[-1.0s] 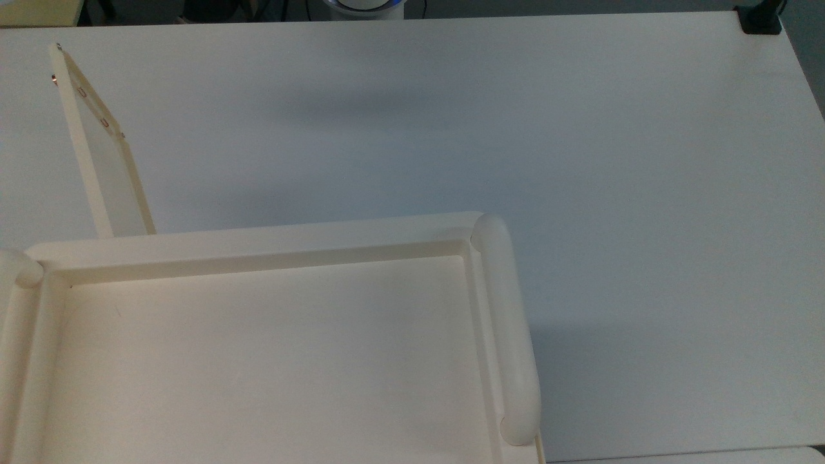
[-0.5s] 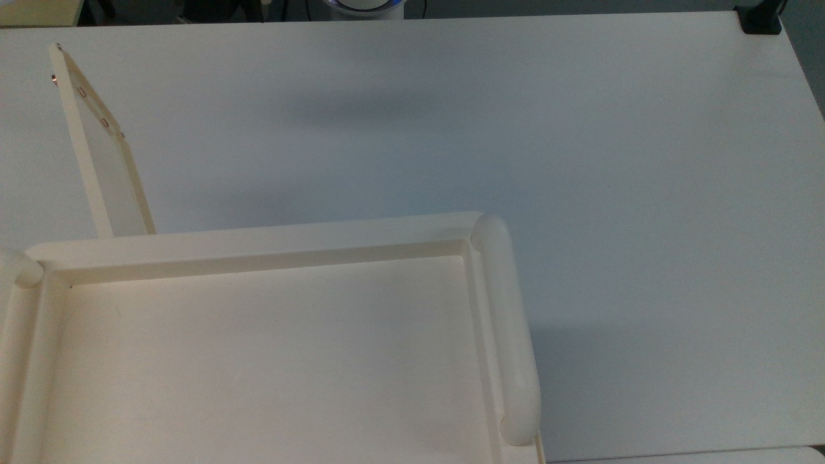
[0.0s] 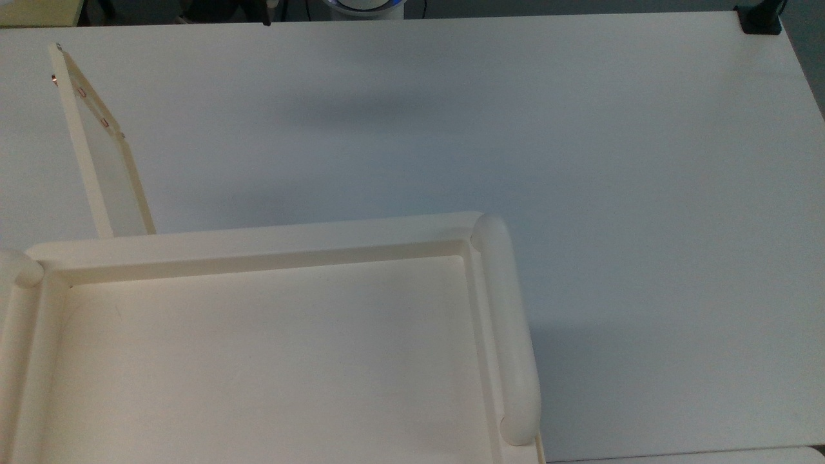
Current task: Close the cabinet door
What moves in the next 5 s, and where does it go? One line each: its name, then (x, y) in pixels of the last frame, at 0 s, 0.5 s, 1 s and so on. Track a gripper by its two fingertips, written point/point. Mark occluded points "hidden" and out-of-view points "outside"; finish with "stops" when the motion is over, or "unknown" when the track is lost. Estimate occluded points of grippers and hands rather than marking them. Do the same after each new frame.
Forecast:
cream cabinet door: (113, 178) (113, 178) (113, 178) (113, 178) (113, 178) (118, 177) (142, 175) (199, 178) (254, 204) (284, 237) (289, 253)
black two-finger gripper: (250, 13)/(267, 23) (254, 15)/(269, 32) (232, 31)/(261, 37) (159, 42)/(171, 46) (56, 31)/(58, 33) (7, 44)/(11, 47) (36, 129)/(42, 133) (154, 144)/(162, 146) (272, 160)/(281, 160) (350, 183)/(360, 182) (370, 221)/(389, 219)

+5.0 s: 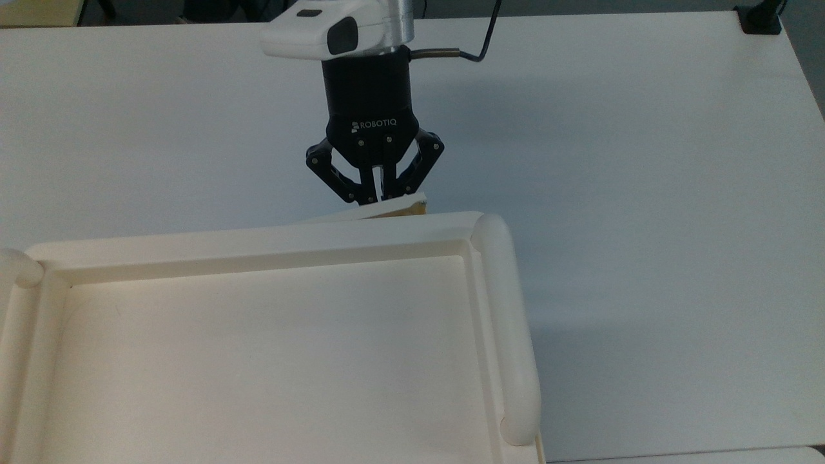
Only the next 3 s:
black two-finger gripper: (371, 224)/(391, 222) (371, 250)/(393, 249) (373, 244)/(394, 243) (368, 175)/(386, 174) (331, 48)/(375, 52) (312, 0)/(369, 13) outside

